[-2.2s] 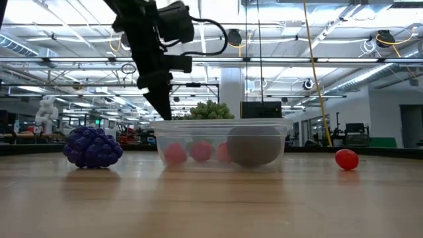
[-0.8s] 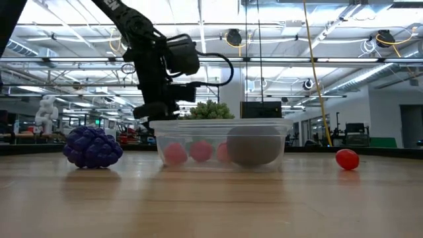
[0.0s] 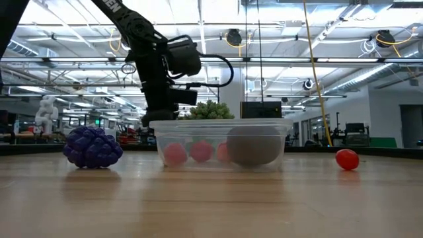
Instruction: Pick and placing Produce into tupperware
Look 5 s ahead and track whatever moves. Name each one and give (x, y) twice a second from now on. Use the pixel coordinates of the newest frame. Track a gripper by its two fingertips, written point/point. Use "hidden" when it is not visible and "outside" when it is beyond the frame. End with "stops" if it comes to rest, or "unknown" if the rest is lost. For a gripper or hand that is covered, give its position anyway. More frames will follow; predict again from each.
robot's left gripper: (176, 143)/(174, 150) (188, 139)/(195, 142) (194, 136)/(207, 135) (193, 144)/(207, 142) (193, 144)/(207, 144) (192, 147)/(206, 148) (194, 144)/(209, 145) (195, 153)/(209, 154) stops

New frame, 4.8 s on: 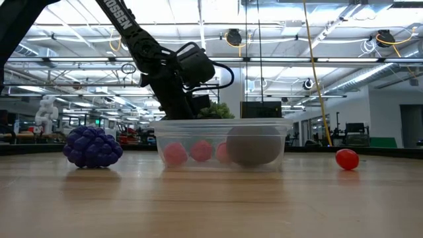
robot's left gripper: (196, 150)/(210, 152) (199, 151)/(209, 153) (203, 154)/(209, 154) (207, 153)/(213, 153) (200, 138)/(207, 139) (204, 139)/(209, 140) (208, 123)/(211, 124) (204, 124)/(205, 129) (209, 124)/(209, 127) (208, 137)/(208, 143) (210, 137)/(210, 141)

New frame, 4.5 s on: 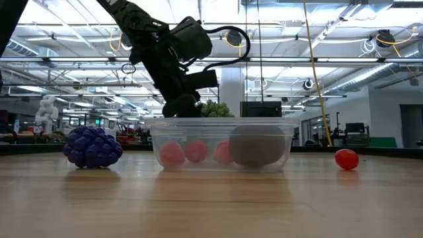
small red strawberry: hidden hidden hidden hidden hidden hidden hidden (197, 85) (206, 107) (213, 127) (212, 143)
robot's left gripper: (208, 137)/(208, 143) (210, 137)/(210, 141) (210, 137)/(210, 141) (214, 148)/(214, 153) (214, 153)/(213, 159) (213, 155)/(212, 158) (210, 141)/(210, 144) (203, 92)/(203, 89) (217, 121)/(217, 119) (221, 127)/(221, 124) (222, 127)/(222, 123)

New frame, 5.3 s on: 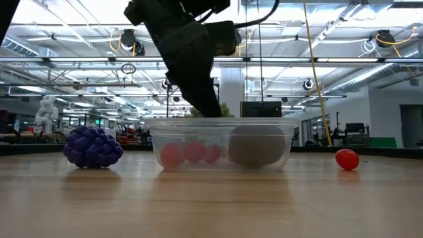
robot's left gripper: (220, 120)/(221, 115) (198, 97)/(200, 96) (141, 84)/(143, 79) (112, 94)/(105, 85) (114, 89)/(102, 81) (122, 87)/(113, 77) (124, 88)/(110, 75) (111, 115)/(93, 106) (105, 152)/(81, 159) (112, 153)/(90, 158) (107, 154)/(95, 156)
robot's right gripper: outside outside (247, 5)/(249, 10) outside/(243, 3) stops

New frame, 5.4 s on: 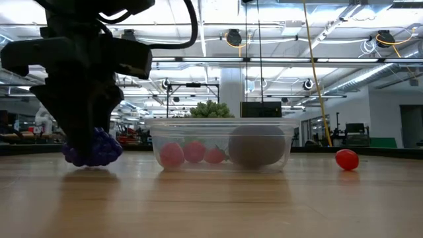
purple grape bunch: (92, 146) (134, 130) (176, 114) (210, 107) (211, 128) (214, 132) (211, 147) stops
brown kiwi: (257, 145) (257, 145) (257, 145) (257, 145) (260, 145) (266, 145) stops
robot's left gripper: (106, 152)/(93, 154) (128, 104)/(118, 100) (192, 64)/(189, 49) (214, 117)/(212, 107) (217, 134)/(216, 128) (220, 134)/(219, 127) (223, 105)/(223, 92) (113, 70)/(109, 57) (32, 103)/(11, 105) outside outside
robot's right gripper: outside/(242, 2) outside/(242, 1) outside outside outside outside outside outside/(242, 1) outside/(242, 1) outside/(242, 1) outside

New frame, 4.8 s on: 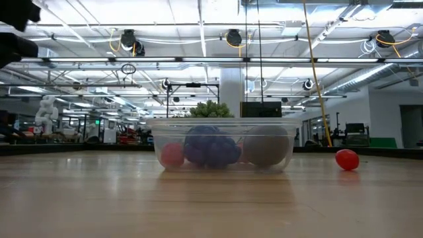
large red strawberry: hidden hidden hidden hidden hidden hidden hidden (11, 91) (132, 56) (217, 100) (241, 104)
robot's left gripper: outside outside outside outside outside outside outside (24, 109)/outside (144, 69)/(132, 61) (222, 107)/(217, 103) (243, 114)/(240, 109)
robot's right gripper: outside outside outside outside outside outside outside outside outside (232, 1)/(238, 7) (234, 5)/(240, 11)

